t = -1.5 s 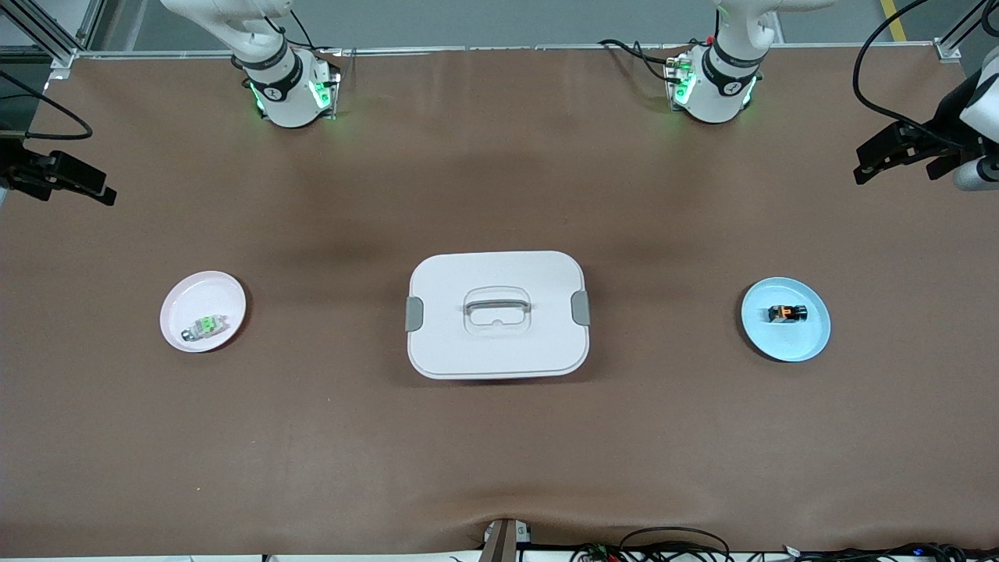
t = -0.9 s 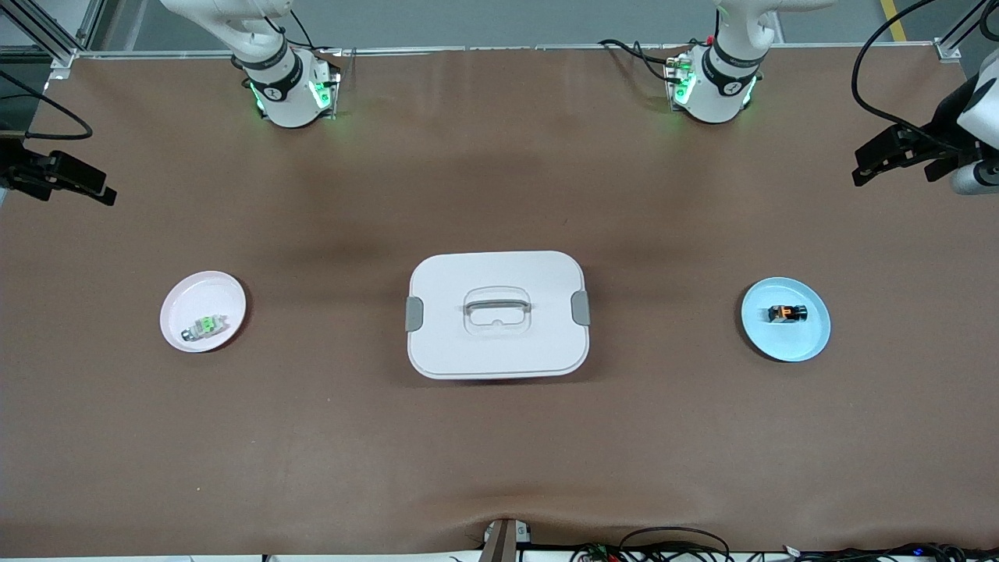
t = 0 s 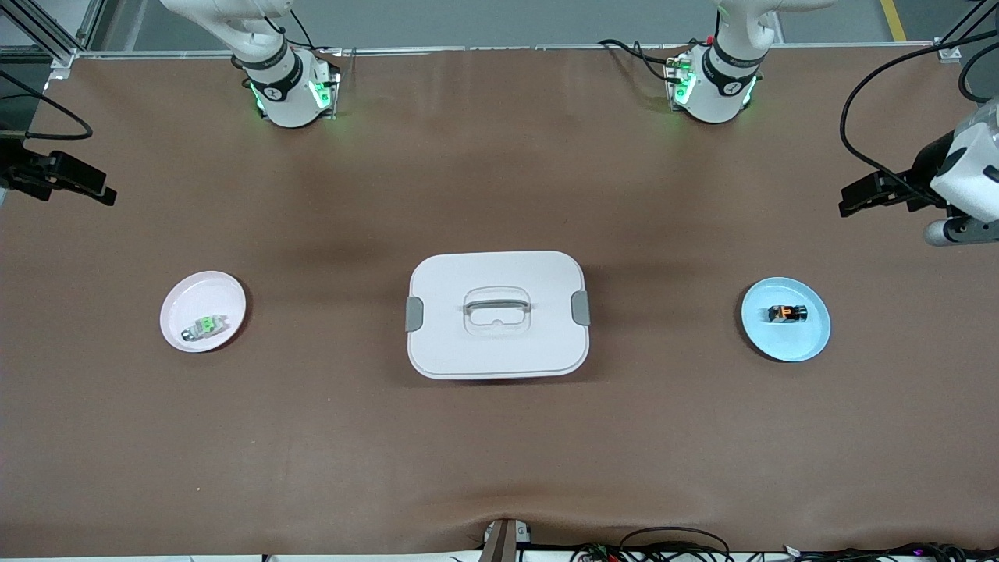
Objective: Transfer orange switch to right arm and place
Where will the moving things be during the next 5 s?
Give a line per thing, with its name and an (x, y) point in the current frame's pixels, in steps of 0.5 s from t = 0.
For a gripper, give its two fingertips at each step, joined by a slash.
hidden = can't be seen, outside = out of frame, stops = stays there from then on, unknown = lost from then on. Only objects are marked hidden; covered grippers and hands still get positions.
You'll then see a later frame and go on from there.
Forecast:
robot's left gripper: (843, 212)/(905, 207) (830, 241)/(889, 236) (801, 266)/(855, 262) (772, 278)/(822, 276) (751, 291)/(798, 290) (768, 298)/(815, 301) (774, 306)/(820, 307) (772, 309)/(817, 311) (772, 314)/(815, 316) (771, 314)/(814, 317) (771, 314)/(805, 316)

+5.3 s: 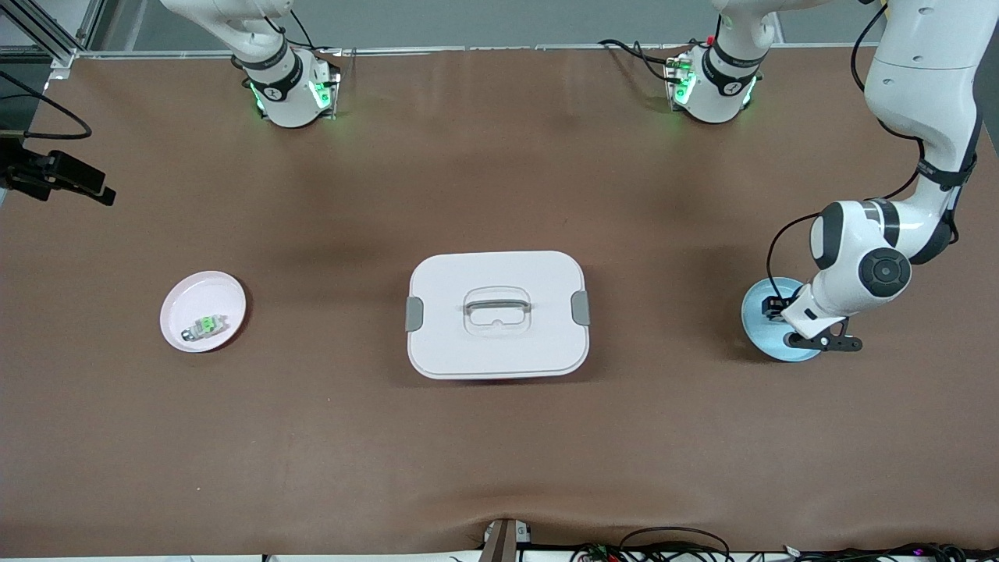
orange and black switch: (787, 314) (788, 303) hidden hidden (626, 250) (564, 236) (525, 228) (499, 224) (489, 221) stops
robot's left gripper: (771, 314)/(803, 316) (781, 309)/(815, 311) (766, 294)/(801, 295) (708, 284)/(742, 278) (635, 259)/(668, 243) (556, 236)/(586, 213) (498, 234)/(522, 205) (487, 233)/(510, 203) (477, 225)/(501, 195) stops
robot's right gripper: (51, 195)/(111, 199) (50, 195)/(110, 199) (50, 195)/(110, 199) (54, 195)/(114, 199) (133, 189)/(193, 188) (262, 173)/(316, 175) (381, 171)/(431, 177) (413, 187)/(452, 193) (439, 191)/(469, 197) (462, 189)/(491, 192) (464, 200)/(490, 204)

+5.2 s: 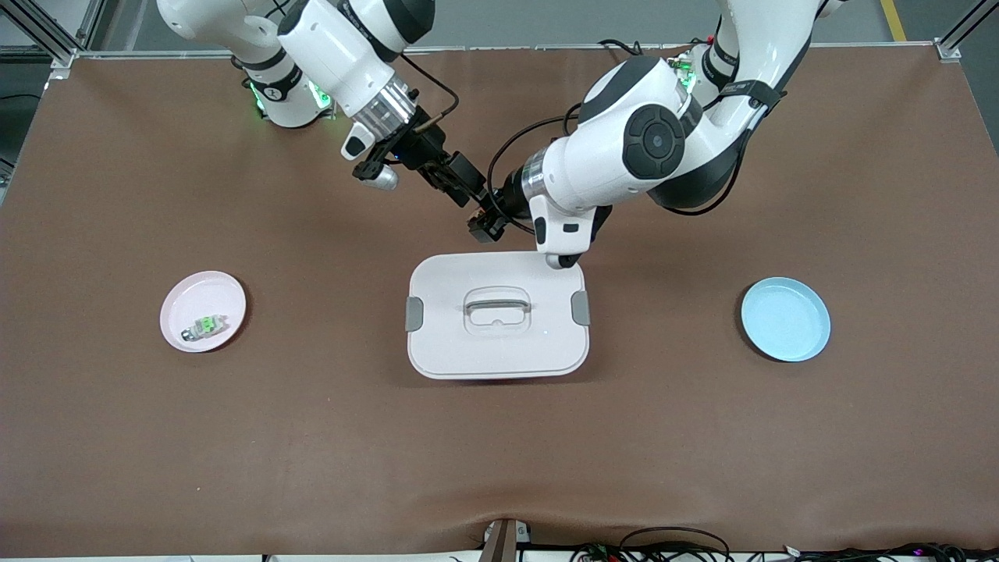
orange and black switch: (484, 217) (484, 217) (484, 217) (484, 217) (484, 217) (484, 217) (458, 219) (381, 224) (250, 248) (180, 272) (168, 298)
robot's left gripper: (474, 226)/(498, 196) (474, 226)/(498, 196) (474, 226)/(497, 196) (474, 226)/(498, 197) (473, 232)/(505, 192) (515, 247)/(544, 204) (616, 282)/(646, 239) (742, 296)/(783, 258) (824, 282)/(881, 255) (859, 262)/(925, 242) (876, 235)/(946, 222)
robot's right gripper: (467, 204)/(492, 209) (482, 200)/(506, 204) (490, 204)/(507, 207) (496, 205)/(507, 207) (497, 205)/(507, 207) (496, 204)/(507, 206) (470, 203)/(484, 204) (377, 205)/(395, 202) (231, 242)/(250, 231) (155, 273)/(172, 258) (143, 309)/(155, 292)

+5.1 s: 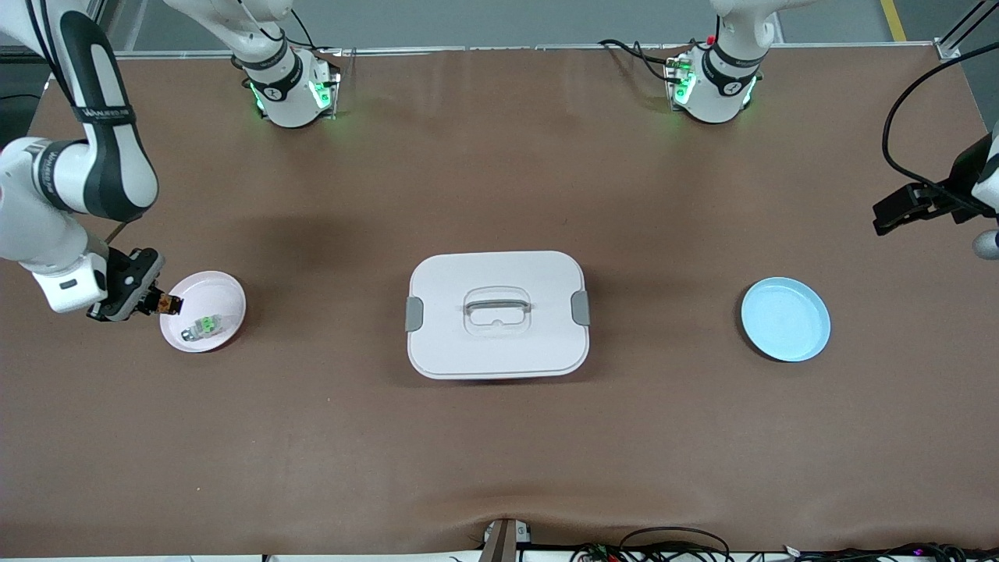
orange and black switch: (167, 303) (180, 304) (187, 299) (193, 298) (200, 297) stops
robot's left gripper: (879, 229)/(950, 218) (889, 203)/(961, 196) (891, 187)/(963, 182) (883, 191)/(954, 186) (881, 196)/(951, 192) (881, 196)/(952, 192) (881, 196)/(952, 192) (882, 197)/(952, 192) (884, 199)/(955, 195) (888, 196)/(960, 191) (890, 195)/(962, 190)
robot's right gripper: (144, 312)/(156, 295) (162, 312)/(171, 296) (164, 308)/(172, 292) (177, 310)/(185, 294) (184, 308)/(191, 292) (187, 304)/(195, 289) (184, 309)/(196, 285) (177, 316)/(195, 280) (162, 328)/(181, 291) (140, 333)/(157, 291) (125, 325)/(153, 286)

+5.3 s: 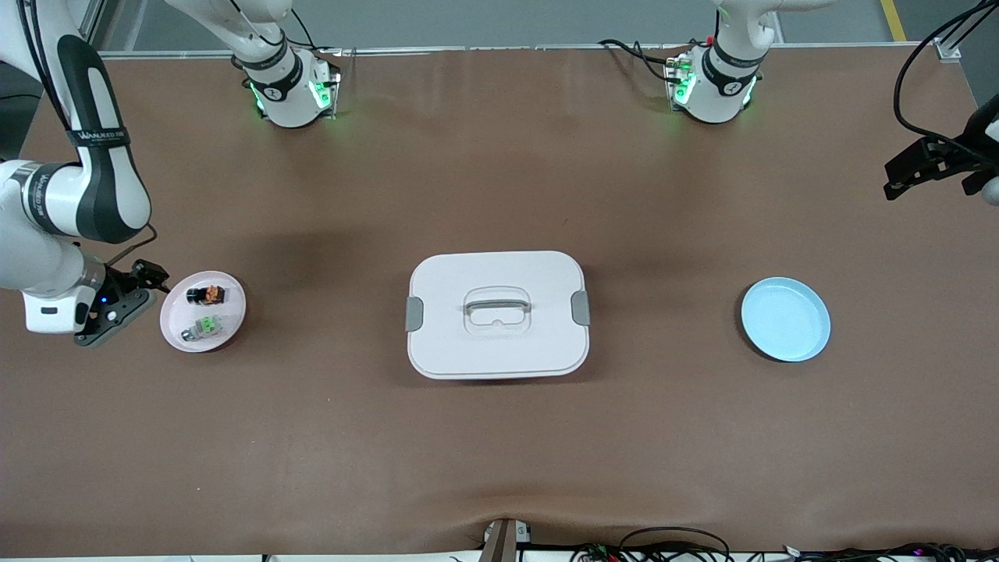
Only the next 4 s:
robot's right gripper: (122, 321)/(163, 291) (121, 312)/(171, 304) (130, 316)/(176, 321) (118, 288)/(169, 292) (60, 250)/(120, 254) (35, 232)/(98, 238) (21, 213)/(87, 219) stops

